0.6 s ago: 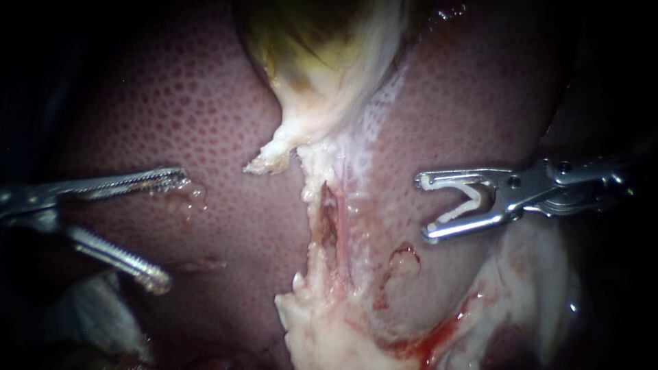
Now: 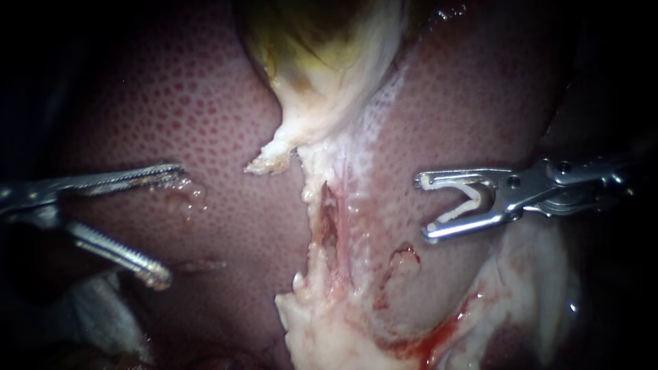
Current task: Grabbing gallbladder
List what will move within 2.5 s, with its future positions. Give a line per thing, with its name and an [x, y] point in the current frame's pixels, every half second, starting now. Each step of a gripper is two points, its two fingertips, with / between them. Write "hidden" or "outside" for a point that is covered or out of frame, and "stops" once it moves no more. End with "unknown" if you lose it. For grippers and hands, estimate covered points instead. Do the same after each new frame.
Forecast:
gallbladder: [321, 64] [321, 64] [321, 64] [321, 62] [315, 58] [304, 53]
left gripper: [183, 171]/[168, 282] [234, 133]/[226, 241] [272, 137]/[271, 205] [286, 148]/[287, 172] [261, 126]/[262, 139] [219, 88]/[219, 105]

